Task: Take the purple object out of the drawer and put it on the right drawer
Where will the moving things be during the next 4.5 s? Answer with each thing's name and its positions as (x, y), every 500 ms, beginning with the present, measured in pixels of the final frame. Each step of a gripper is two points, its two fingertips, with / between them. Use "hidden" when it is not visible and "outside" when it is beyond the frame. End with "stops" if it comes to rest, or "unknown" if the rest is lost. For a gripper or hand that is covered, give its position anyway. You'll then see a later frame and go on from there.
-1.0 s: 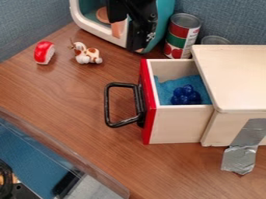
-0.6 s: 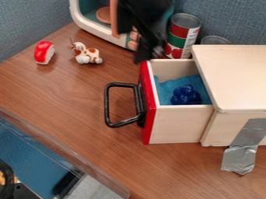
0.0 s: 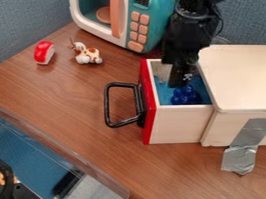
blue-purple toy grapes: (186, 96) (186, 96) (186, 96) (186, 96) (186, 96) (182, 86) (157, 62) (118, 47) (105, 49) (112, 65)
black robot gripper: (175, 86)/(168, 63) (179, 90)/(170, 68) (184, 96)/(173, 73) (186, 101)/(175, 79) (187, 107)/(176, 87) (184, 98)/(175, 80) (159, 74)/(151, 57) (121, 58)/(110, 42) (110, 60)/(98, 45) (117, 75)/(106, 60)

